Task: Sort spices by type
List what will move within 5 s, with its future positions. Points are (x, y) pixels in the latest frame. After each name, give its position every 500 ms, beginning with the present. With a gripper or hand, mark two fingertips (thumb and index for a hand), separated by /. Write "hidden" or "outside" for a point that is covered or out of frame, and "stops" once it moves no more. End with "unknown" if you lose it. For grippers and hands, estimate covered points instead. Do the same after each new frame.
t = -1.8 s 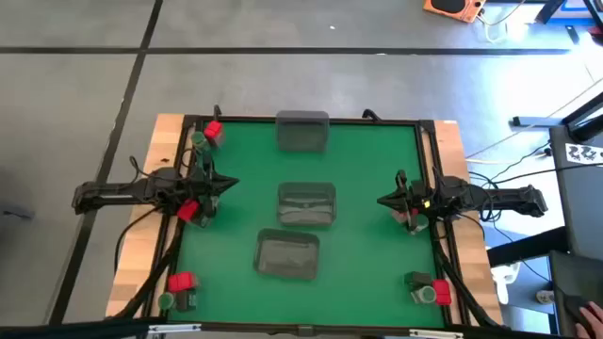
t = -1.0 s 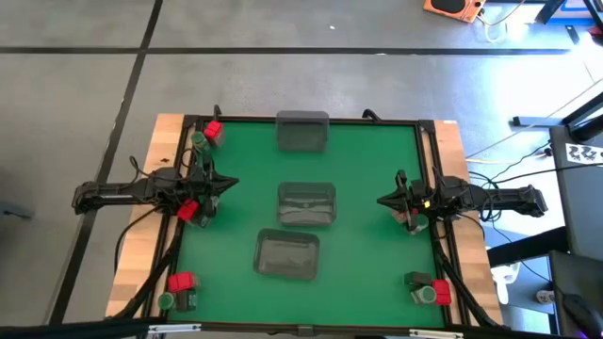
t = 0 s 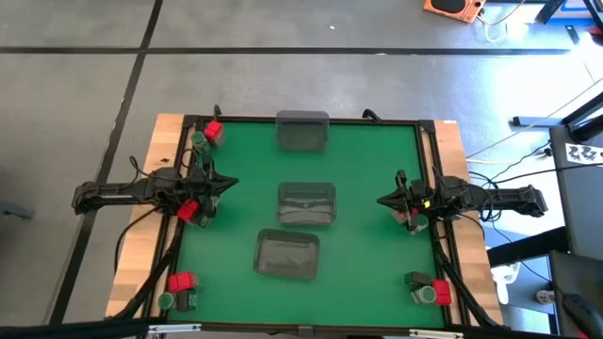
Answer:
robot's left gripper: (238, 181)/(238, 181) (231, 172)/(231, 172) (217, 159)/(217, 159) (240, 151)/(240, 151) (231, 165)/(231, 165) (223, 162)/(228, 169) (211, 177)/(220, 188) (207, 185)/(216, 197) (205, 187)/(214, 199) (205, 188)/(215, 200) (201, 192)/(210, 204)
robot's right gripper: (378, 201)/(378, 201) (378, 191)/(378, 191) (382, 177)/(382, 177) stops

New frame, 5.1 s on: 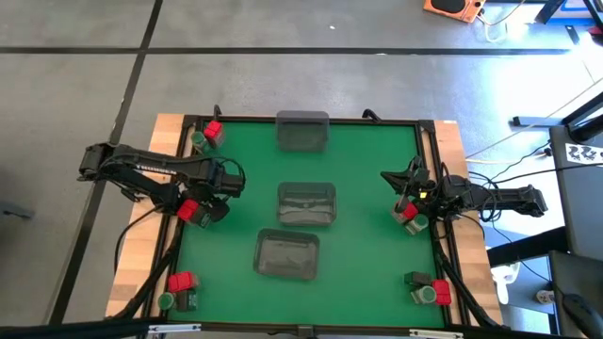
green-lidded spice jar: hidden hidden hidden (257, 165) (283, 127) stops
hand on the left: outside outside outside outside outside outside outside (256, 313)/(243, 293) (233, 326)/(217, 312) outside outside
robot's left gripper: (199, 195)/(209, 207) (207, 199)/(214, 208) (220, 190)/(226, 200) (251, 154)/(255, 165) (275, 125)/(278, 136) (283, 114)/(285, 124) (282, 122)/(284, 131) (282, 119)/(284, 132) (272, 109)/(278, 123) (247, 116)/(255, 129) (226, 122)/(237, 133)
robot's right gripper: (382, 173)/(382, 173) (382, 173)/(382, 173) (382, 173)/(382, 173) (382, 173)/(382, 173) (382, 172)/(382, 172) (383, 170)/(383, 170) (384, 168)/(384, 168) (384, 167)/(384, 167) (384, 167)/(384, 167) (385, 166)/(385, 166) (389, 161)/(389, 161)

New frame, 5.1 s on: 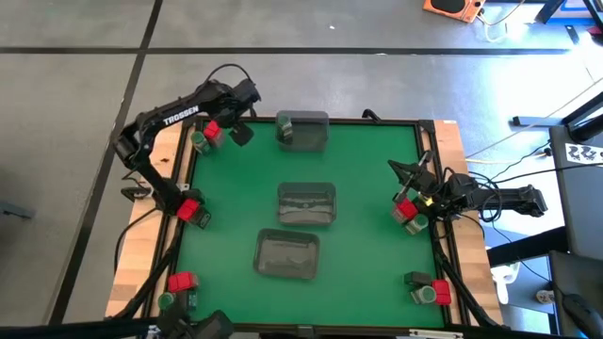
red-lidded spice jar: (215, 133) (215, 133) (215, 133) (215, 135) (217, 139) (225, 144) (231, 147) (242, 150) (261, 157) (294, 183) (304, 197)
robot's left gripper: (224, 121)/(234, 132) (212, 117)/(225, 126) (212, 116)/(226, 125) (210, 122)/(224, 131) (211, 129)/(224, 137) (226, 138)/(238, 147) (231, 141)/(240, 148) (242, 145)/(248, 154) (267, 150)/(272, 161) (296, 175)/(297, 188) (303, 185)/(304, 199)

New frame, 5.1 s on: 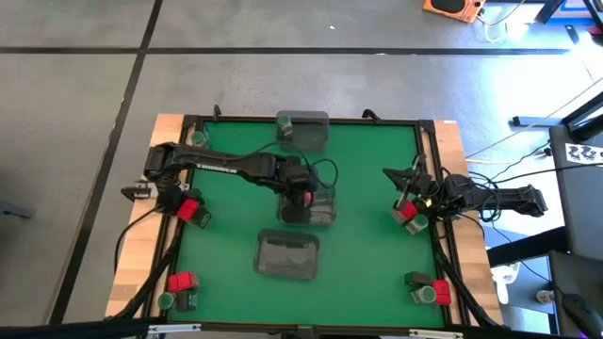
red-lidded spice jar: (305, 199) (289, 200) (286, 201) (283, 201) (283, 198) (284, 195) (286, 196) (287, 198) (287, 202) (284, 201) (280, 199)
robot's left gripper: (303, 187)/(303, 200) (295, 186)/(296, 199) (289, 189)/(296, 199) (284, 190)/(293, 198) (284, 188)/(293, 197) (288, 184)/(296, 193) (286, 183)/(297, 193) (290, 185)/(302, 197) (311, 195)/(318, 212) (308, 201)/(313, 218) (302, 192)/(308, 209)

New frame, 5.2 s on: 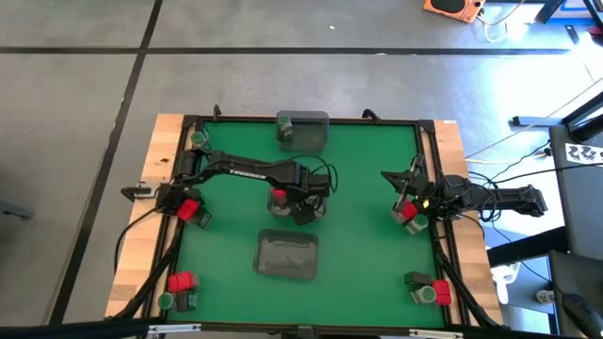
black-lidded spice jar: (202, 218) (202, 218) (202, 218) (202, 218) (202, 218) (202, 218) (202, 218) (202, 218) (205, 221) (208, 223) (213, 225)
robot's left gripper: (297, 191)/(303, 208) (291, 184)/(299, 200) (292, 183)/(300, 201) (266, 180)/(275, 199) (230, 188)/(244, 204) (203, 212)/(220, 224) (194, 213)/(210, 224) (197, 214)/(213, 225) (200, 216)/(216, 227) (199, 216)/(215, 227) (206, 220)/(221, 231)

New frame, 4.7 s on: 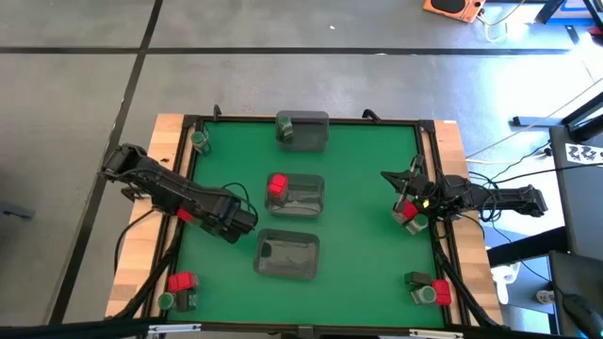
black-lidded spice jar: (208, 223) (217, 227) (229, 230) (259, 238) (272, 246) (272, 246) (269, 244) stops
robot's left gripper: (205, 218)/(220, 229) (217, 226)/(228, 235) (232, 230)/(237, 235) (268, 219)/(272, 225) (280, 230)/(282, 238) (280, 235)/(280, 243) (267, 236)/(269, 243) (265, 233)/(270, 247) (264, 218)/(269, 233) (237, 194)/(245, 208) (214, 180)/(223, 193)

